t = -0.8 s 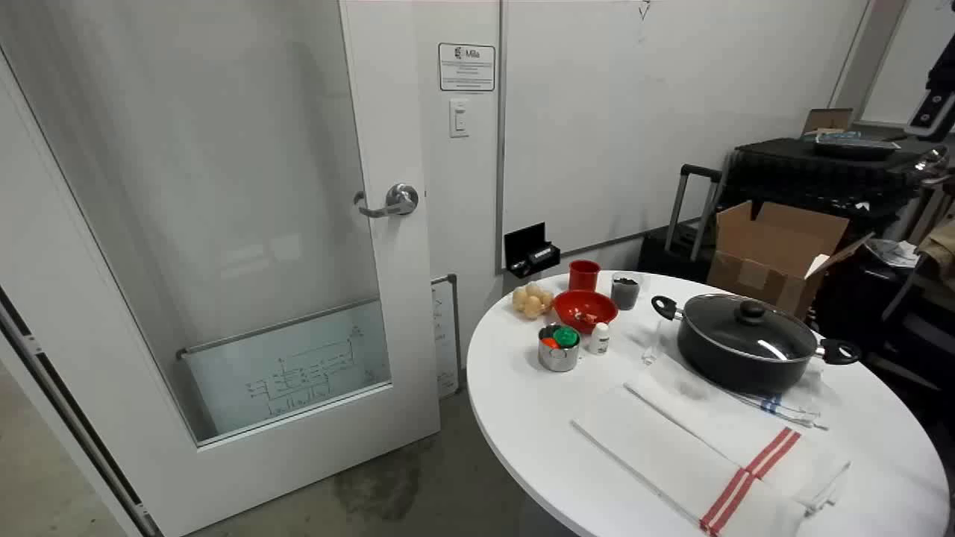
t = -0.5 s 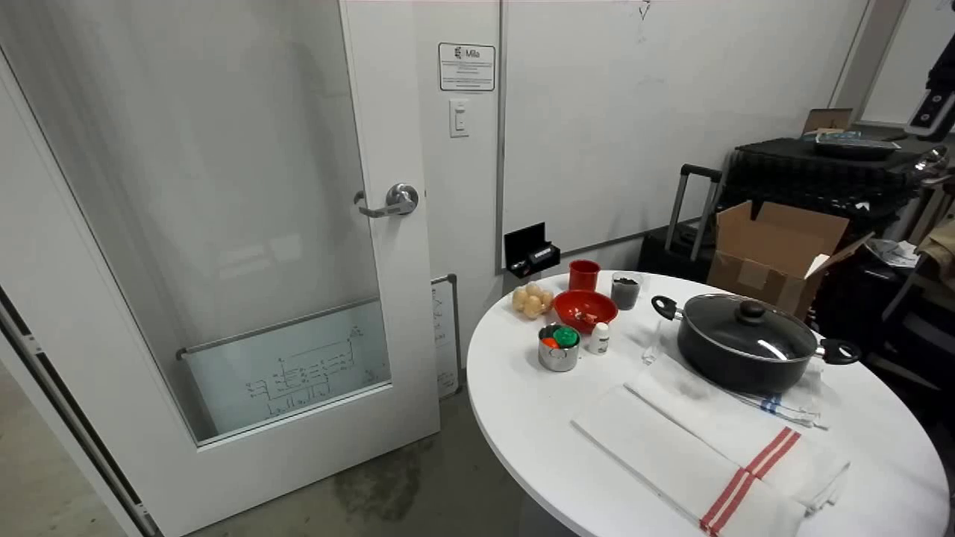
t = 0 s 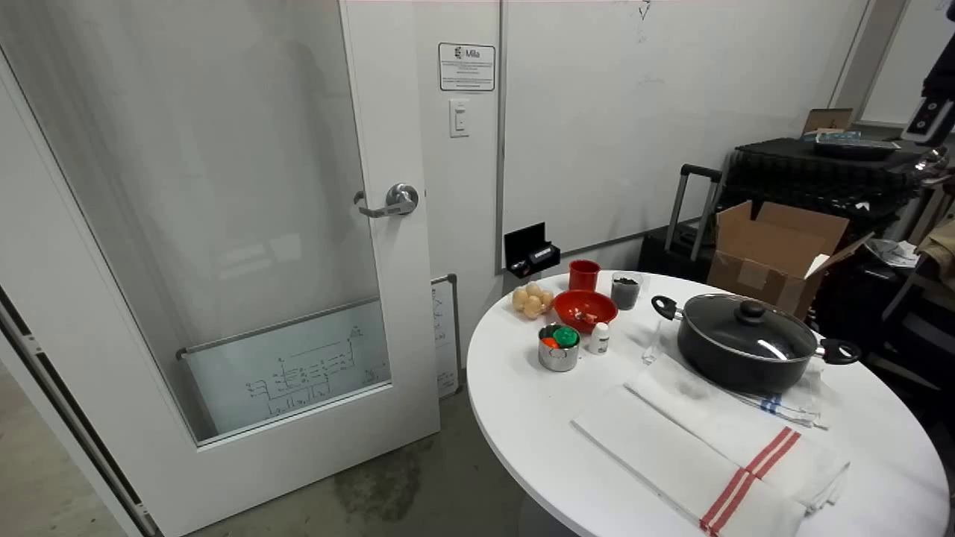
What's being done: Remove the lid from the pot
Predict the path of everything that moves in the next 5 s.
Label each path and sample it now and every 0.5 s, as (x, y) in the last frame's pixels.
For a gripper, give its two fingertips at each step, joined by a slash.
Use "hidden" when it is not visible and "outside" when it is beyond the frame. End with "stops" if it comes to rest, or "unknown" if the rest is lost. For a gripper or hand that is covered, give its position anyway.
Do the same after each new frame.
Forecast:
gripper: (922, 144)/(909, 139) (890, 176)/(859, 181) (870, 200)/(826, 207) (863, 225)/(815, 231) (839, 247)/(795, 251) (817, 258)/(776, 263) (800, 272)/(761, 278) (793, 285)/(756, 292) (787, 298)/(752, 306) (781, 302)/(747, 308) (780, 308)/(746, 315)

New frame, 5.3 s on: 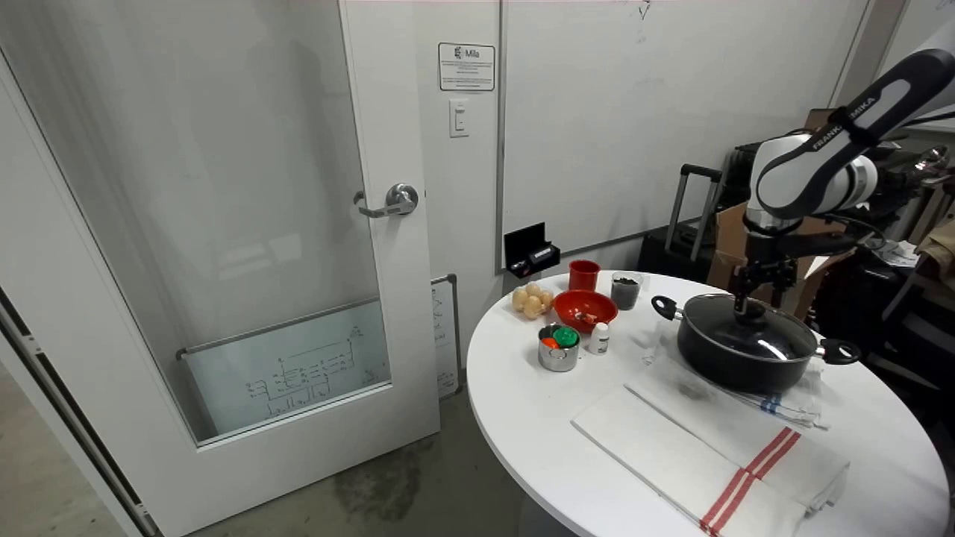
glass lid with black knob: (749, 328) (749, 328) (747, 321) (743, 314) (733, 306) (721, 312) (713, 342) (701, 372) (685, 395) (673, 412) (665, 420)
gripper: (775, 308)/(742, 315) (764, 311)/(746, 314) (763, 310)/(746, 313) (757, 289)/(740, 292) (748, 277)/(733, 281) (731, 285)/(718, 293) (719, 310)/(710, 320) (709, 347)/(700, 359) (688, 367)/(679, 380) (680, 390)/(670, 403) (673, 394)/(663, 406)

